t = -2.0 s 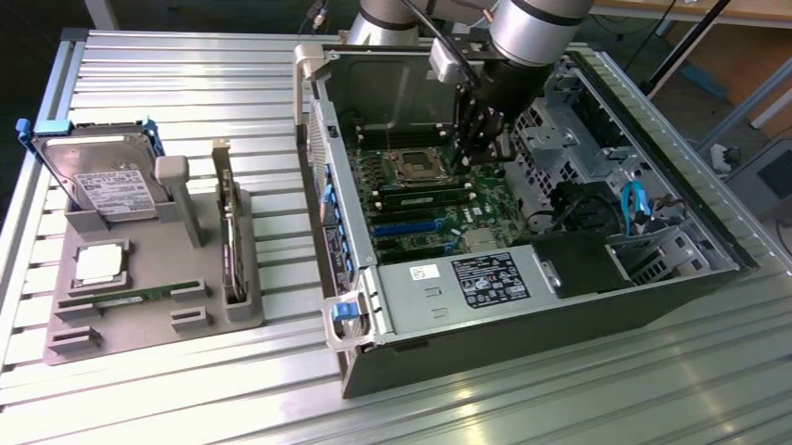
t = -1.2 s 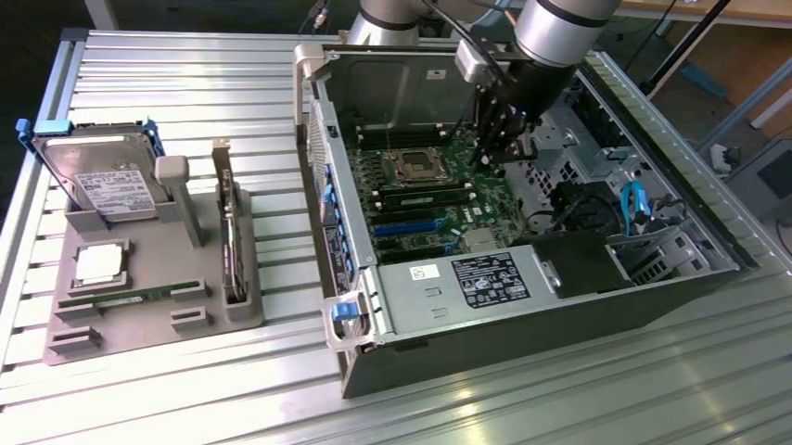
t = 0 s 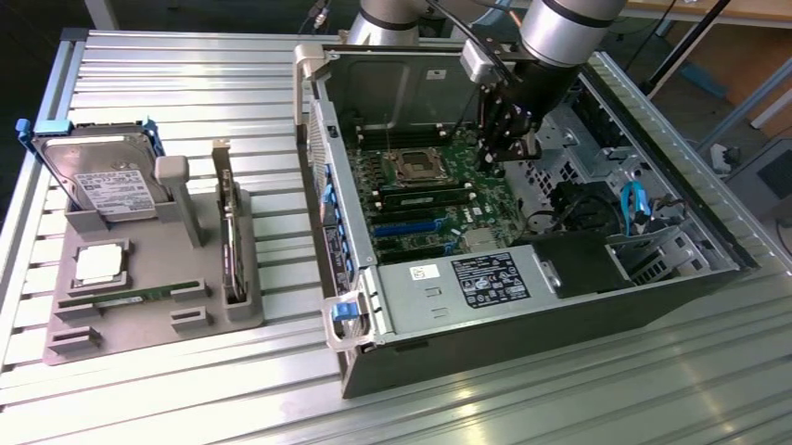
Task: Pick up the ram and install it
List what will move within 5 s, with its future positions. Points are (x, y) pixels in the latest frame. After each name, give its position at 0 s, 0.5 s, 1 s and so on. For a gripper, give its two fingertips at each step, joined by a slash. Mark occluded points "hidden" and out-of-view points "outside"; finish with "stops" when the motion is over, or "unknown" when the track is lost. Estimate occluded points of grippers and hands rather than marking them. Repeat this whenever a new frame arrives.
black robot gripper: (483, 172)/(481, 167) (479, 176)/(478, 171) (475, 180)/(474, 175) (471, 184)/(470, 179) (469, 189)/(467, 184) (467, 192)/(466, 187) (467, 193)/(465, 188) (467, 192)/(466, 187) (469, 188)/(468, 183) (450, 189)/(448, 184) (434, 191)/(433, 186)

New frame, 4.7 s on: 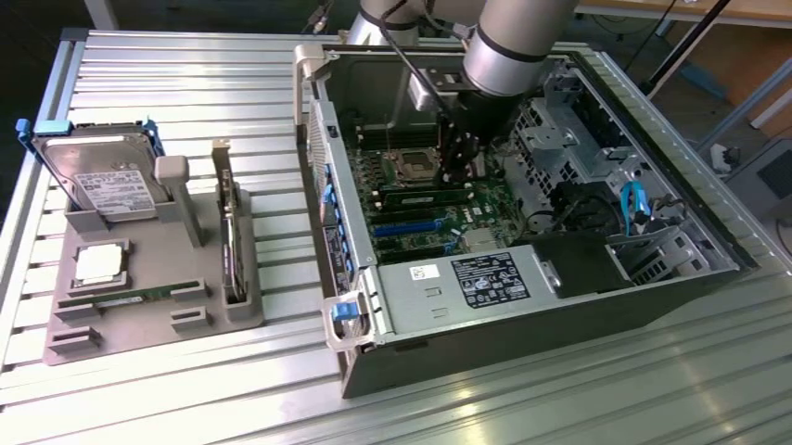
black robot gripper: (442, 189)/(441, 184) (429, 191)/(427, 186) (420, 194)/(419, 189) (419, 196)/(418, 191) (419, 196)/(417, 191) (420, 191)/(419, 186) (424, 180)/(423, 176) (432, 164)/(430, 159) (434, 157)/(433, 152) stops

